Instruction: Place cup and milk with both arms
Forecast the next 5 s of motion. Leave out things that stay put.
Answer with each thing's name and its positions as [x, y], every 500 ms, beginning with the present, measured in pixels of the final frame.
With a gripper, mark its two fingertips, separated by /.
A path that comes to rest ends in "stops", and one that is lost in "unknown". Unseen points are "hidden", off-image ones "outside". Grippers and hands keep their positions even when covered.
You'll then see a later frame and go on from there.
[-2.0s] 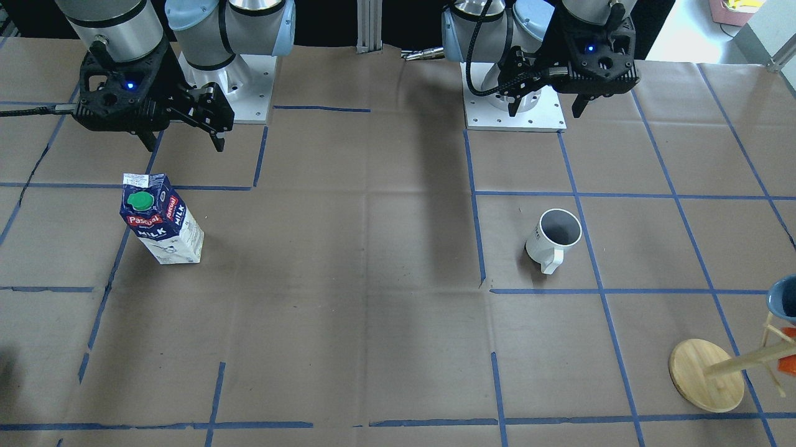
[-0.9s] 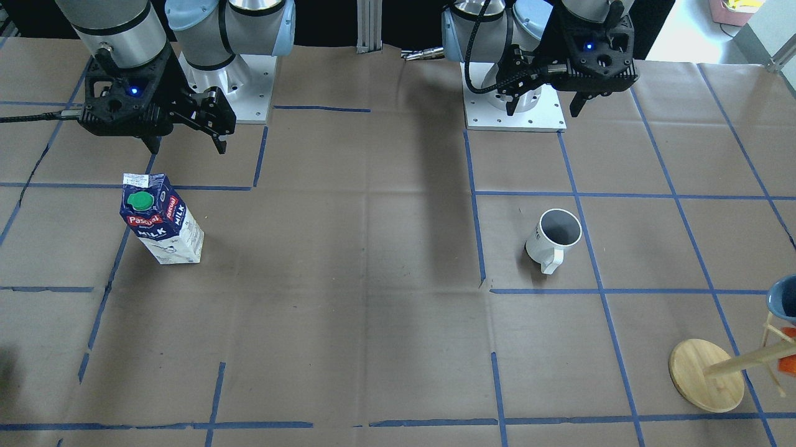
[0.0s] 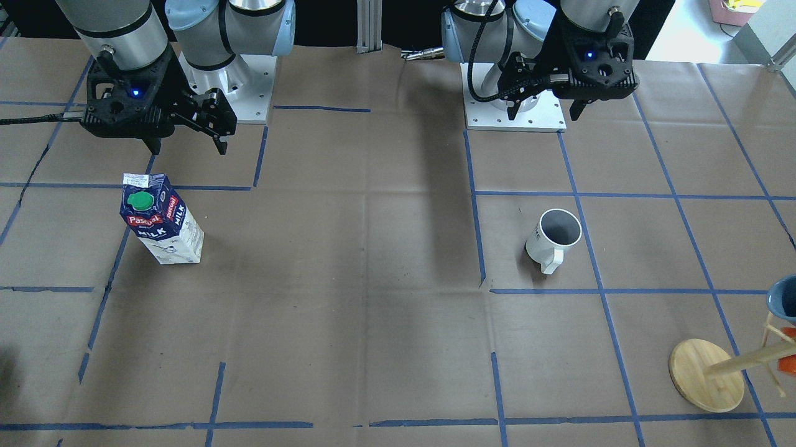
white mug: [553, 240] [553, 240] [553, 240] [553, 240] [553, 240] [553, 240] [553, 240] [556, 242] [540, 254] [486, 285] [438, 316]
robot's left gripper: [569, 118]/[513, 118] [585, 125]/[530, 127] [609, 163]/[559, 165] [616, 190]/[569, 192] [616, 216]/[572, 217] [606, 230]/[566, 230] [595, 234]/[559, 234] [575, 235]/[569, 235] [577, 240]/[575, 240] [524, 279]/[522, 278] [454, 328]/[452, 328]

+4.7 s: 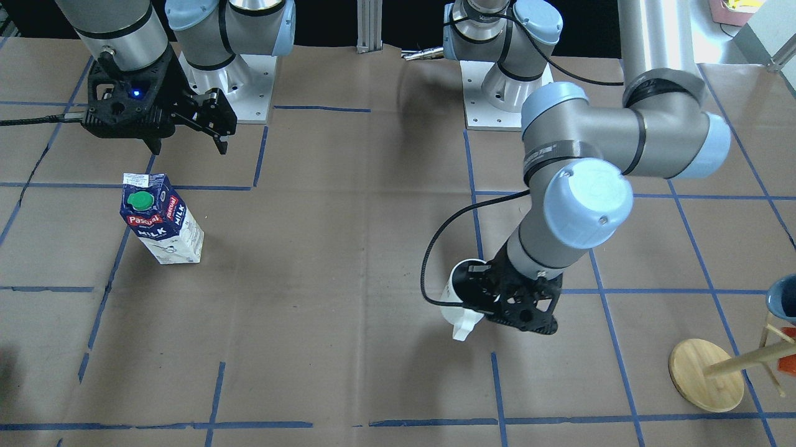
white mug: [466, 296] [422, 327] [390, 350] stops
robot's left gripper: [497, 296]/[495, 295] [437, 343]/[435, 342] [418, 353]/[416, 352] [415, 354]/[413, 353] [419, 354]/[413, 352] [435, 348]/[406, 340] [484, 299]/[429, 288] [543, 184]/[485, 175] [543, 120]/[489, 112] stops
robot's right gripper: [223, 151]/[162, 151] [222, 151]/[162, 151] [222, 151]/[161, 151] [213, 154]/[152, 155] [186, 158]/[126, 163] [162, 166]/[103, 174] [166, 179]/[109, 186] [170, 185]/[115, 190] [177, 191]/[124, 196] [172, 198]/[121, 201] [167, 201]/[126, 204]

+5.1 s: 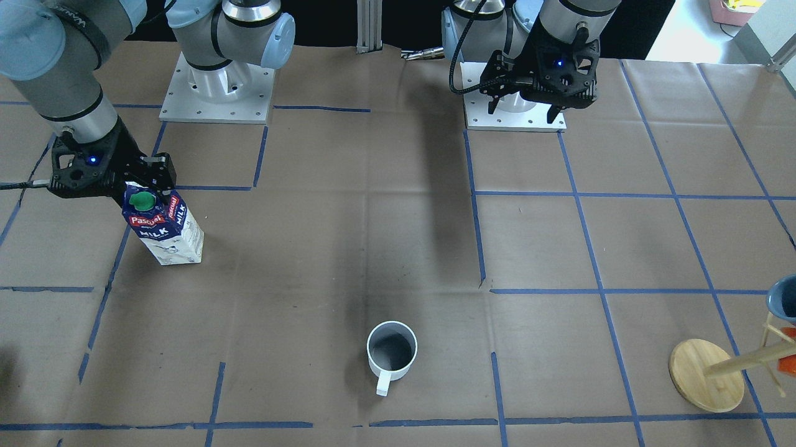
blue and white milk carton: [163, 221] [161, 223] [158, 225] [156, 235] [156, 255] [198, 280] [254, 307] [310, 334] [335, 341] stops
robot's right gripper: [167, 201]/[127, 204] [166, 202]/[128, 204] [160, 203]/[134, 205] [139, 202]/[111, 203] [138, 224]/[109, 225] [214, 288]/[183, 288] [316, 332]/[287, 330] [339, 346]/[310, 343] [344, 338]/[316, 337] [352, 337]/[305, 335] [346, 327]/[283, 324]

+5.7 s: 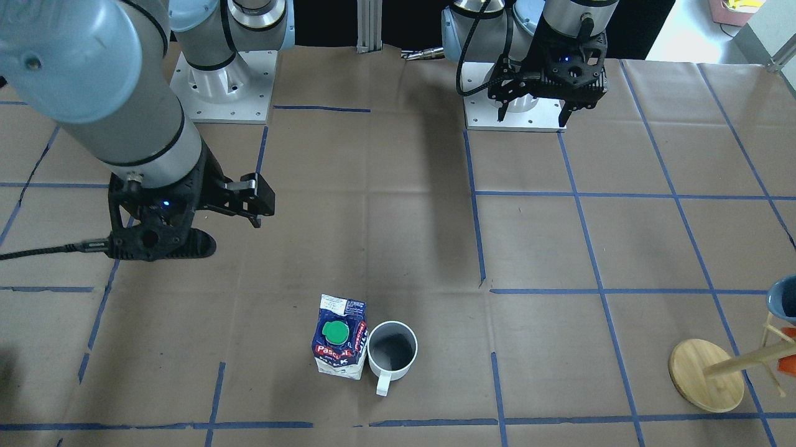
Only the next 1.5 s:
robot's right gripper: [255, 222]/[186, 224] [225, 166]/[162, 162] stops

